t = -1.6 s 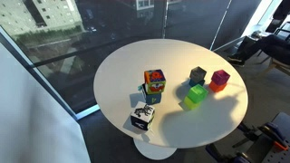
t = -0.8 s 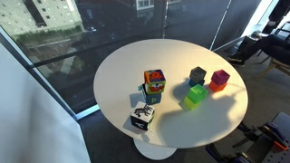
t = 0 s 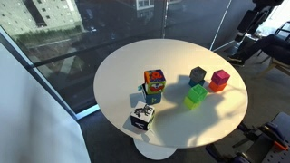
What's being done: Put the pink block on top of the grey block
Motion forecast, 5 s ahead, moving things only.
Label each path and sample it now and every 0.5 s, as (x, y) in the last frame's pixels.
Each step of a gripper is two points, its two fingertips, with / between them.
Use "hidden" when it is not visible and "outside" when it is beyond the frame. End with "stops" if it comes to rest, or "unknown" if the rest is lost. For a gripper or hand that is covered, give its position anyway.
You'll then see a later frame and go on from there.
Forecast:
gripper: (251, 34)/(239, 41) (246, 45)/(233, 52) (243, 56)/(230, 63) (238, 65)/(226, 73) (234, 70)/(221, 77) (233, 69)/(221, 76) (232, 67)/(220, 74) (230, 67)/(217, 74) (230, 70)/(216, 77) (226, 75)/(218, 79) (226, 72)/(219, 76)

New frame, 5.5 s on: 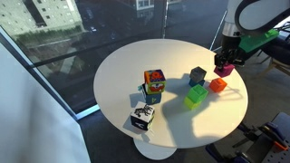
pink block: (224, 69) (220, 64) (214, 62) (208, 63) (204, 64) (202, 65) stops
gripper: (229, 67)/(221, 71) (225, 61)/(217, 65) (219, 59)/(211, 64) (212, 60)/(205, 64) (209, 61)/(201, 65) (207, 61)/(200, 66) (206, 63)/(199, 68) (208, 61)/(198, 68) (209, 59)/(197, 67) (213, 55)/(199, 62) (229, 51)/(216, 59)

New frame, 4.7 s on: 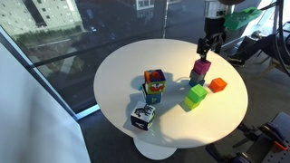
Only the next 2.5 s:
gripper: (217, 53)/(204, 61) (236, 49)/(223, 57) (252, 38)/(240, 47) (271, 24)/(258, 32) (281, 14)/(268, 23) (280, 10)/(267, 18)

